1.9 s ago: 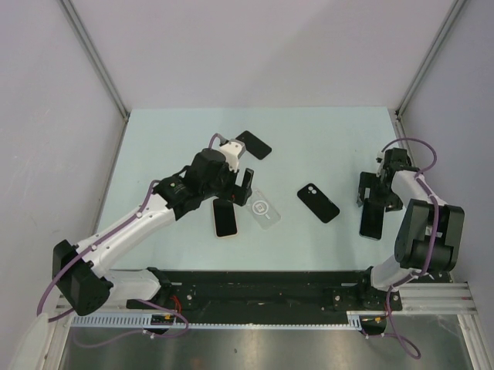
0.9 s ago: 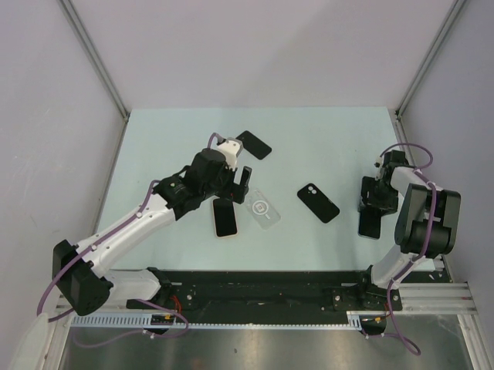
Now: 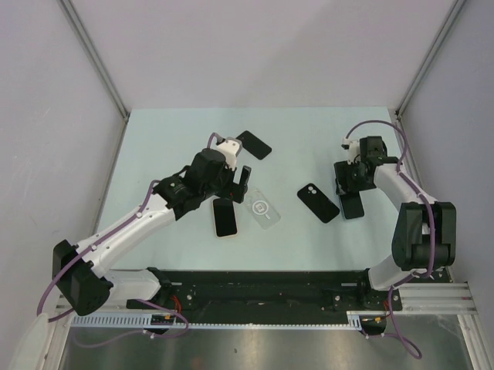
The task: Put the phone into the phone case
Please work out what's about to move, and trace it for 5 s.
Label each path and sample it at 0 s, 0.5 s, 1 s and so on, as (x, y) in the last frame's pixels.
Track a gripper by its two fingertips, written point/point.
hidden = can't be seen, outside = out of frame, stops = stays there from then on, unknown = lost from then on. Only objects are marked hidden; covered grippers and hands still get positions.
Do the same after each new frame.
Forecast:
black phone with glossy screen: (349, 198) (329, 193) (322, 197) (324, 203) (326, 206) (327, 207) (327, 205) (331, 205) (332, 206) (331, 209) (329, 212)
black phone case: (318, 203) (318, 203) (320, 205) (323, 208) (325, 212) stops
robot's right gripper: (339, 192)/(357, 189) (315, 180)/(330, 173) (305, 192)/(319, 183) (308, 197)/(322, 188) (310, 201)/(325, 193) (311, 202)/(326, 194) (314, 195)/(330, 188) (321, 198)/(338, 192) (319, 202)/(336, 195) (318, 203)/(334, 196) (316, 207)/(331, 199)

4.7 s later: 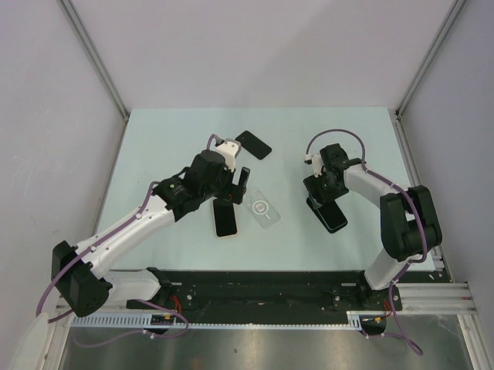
black phone with glossy screen: (330, 211) (329, 213) (329, 214) (329, 214) (327, 214) (319, 212) stops
black phone case: (326, 213) (327, 214) (328, 214) (328, 214) (327, 214) (319, 212) stops
robot's left gripper: (219, 178)/(245, 189) (219, 178)/(244, 188) (219, 178)/(244, 188) (219, 178)/(244, 188) (219, 178)/(244, 188) (223, 182)/(247, 190) (262, 198)/(270, 202) (304, 228)/(304, 228) (314, 240)/(314, 240) (315, 236)/(315, 236) (315, 231)/(315, 231)
robot's right gripper: (316, 206)/(332, 198) (316, 209)/(332, 201) (313, 209)/(333, 196) (311, 212)/(330, 198) (311, 212)/(329, 202) (305, 204)/(326, 204) (309, 191)/(332, 196) (320, 180)/(320, 180) (314, 185)/(314, 185) stops

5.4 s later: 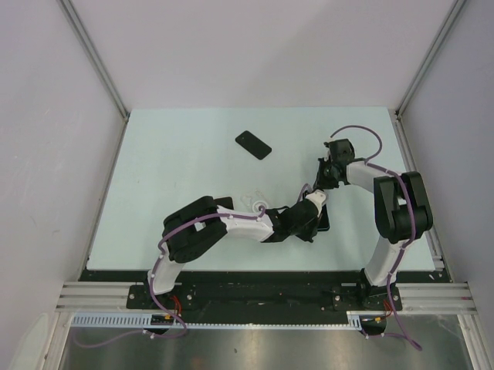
black phone with glossy screen: (316, 211) (316, 211) (316, 212) (316, 212) (316, 212) (315, 211) (311, 208) (310, 208) (312, 209) (311, 208) (302, 198)
black phone case: (316, 211) (316, 211) (316, 212) (316, 212) (316, 212) (315, 211) (311, 208) (310, 208) (312, 209) (311, 208) (302, 198)
robot's left gripper: (315, 231)/(315, 231) (313, 232)/(313, 232) (307, 216)/(315, 219) (291, 205)/(304, 208) (301, 202)/(311, 203) (304, 205)/(306, 205) (300, 206)/(301, 206) (299, 207)/(301, 207) (299, 208)/(301, 208) (298, 208)/(301, 208) (267, 178)/(280, 177)
robot's right gripper: (315, 188)/(315, 188) (318, 189)/(318, 189) (323, 183)/(338, 189) (319, 197)/(336, 207) (315, 200)/(329, 210) (313, 196)/(325, 208) (312, 190)/(319, 201) (314, 196)/(318, 201) (314, 204)/(317, 208) (316, 206)/(316, 207) (308, 195)/(308, 196)

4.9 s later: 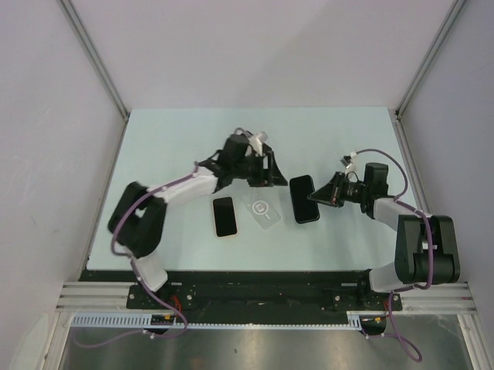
black phone with glossy screen: (304, 199) (285, 195) (280, 194) (279, 198) (278, 199) (278, 196) (280, 191) (280, 192) (281, 198) (282, 203) (283, 202)
black phone case: (304, 199) (285, 195) (280, 194) (279, 198) (278, 199) (278, 196) (280, 191) (280, 192) (281, 198) (282, 203) (283, 202)
robot's left gripper: (273, 184)/(286, 183) (260, 183)/(268, 182) (261, 184)/(264, 182) (261, 184)/(264, 181) (263, 182)/(263, 182) (261, 182)/(265, 181) (270, 186)/(273, 185) (274, 189)/(274, 189) (277, 196)/(277, 196) stops
robot's right gripper: (309, 197)/(309, 197) (289, 191)/(289, 191) (284, 190)/(284, 191) (283, 195)/(283, 195) (283, 195)/(282, 197) (284, 193)/(284, 193) (285, 186)/(285, 186) (288, 182)/(290, 183) (290, 178)/(293, 178) stops

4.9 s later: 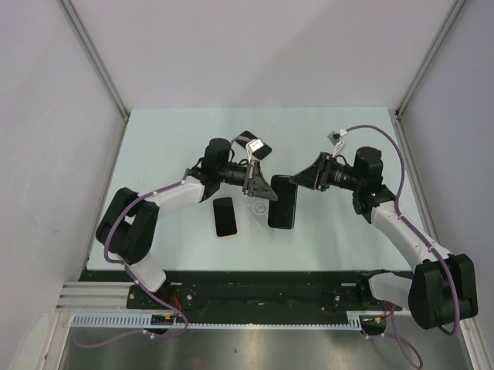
black phone with glossy screen: (283, 202) (283, 202) (282, 198) (280, 190) (261, 189) (237, 188) (201, 198) (200, 204) (201, 206) (200, 207) (198, 209)
black phone case: (283, 202) (283, 202) (282, 198) (280, 190) (261, 189) (237, 188) (201, 198) (200, 204) (201, 206) (200, 207) (198, 209)
robot's left gripper: (278, 197)/(278, 197) (278, 197)/(278, 197) (277, 194)/(277, 194) (275, 187)/(275, 187) (273, 187)/(273, 187) (240, 184)/(241, 184) (196, 193)/(197, 193) (197, 200)/(197, 200) (198, 202)/(199, 201) (191, 207)/(197, 204) (186, 202)/(190, 200)
robot's right gripper: (289, 179)/(292, 179) (288, 183)/(293, 183) (289, 194)/(290, 194) (285, 204)/(289, 203) (286, 213)/(287, 213) (291, 204)/(304, 205) (300, 203)/(316, 208) (303, 203)/(320, 208) (303, 203)/(320, 209) stops

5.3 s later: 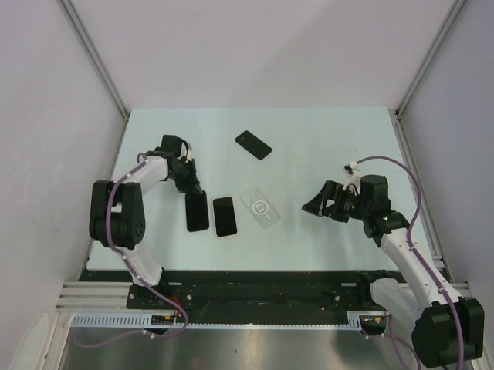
slim dark phone: (253, 145) (253, 145) (253, 145) (253, 145) (253, 145) (253, 145) (253, 145) (255, 146) (270, 168) (281, 187) (283, 192)
robot's left gripper: (202, 192)/(202, 192) (202, 190)/(202, 190) (203, 192)/(203, 192) (207, 194)/(207, 194) (200, 161)/(201, 161) (219, 138)/(229, 129) (233, 125)/(241, 116) (245, 132)/(253, 123) (260, 144)/(269, 136) (284, 170)/(293, 164) (231, 131)/(248, 122)
robot's right gripper: (303, 207)/(320, 211) (303, 207)/(320, 211) (304, 207)/(321, 211) (305, 206)/(322, 211) (308, 204)/(325, 210) (310, 203)/(327, 209) (317, 199)/(336, 205) (323, 196)/(344, 202) (325, 195)/(345, 201) (325, 201)/(348, 209) (299, 195)/(323, 198)

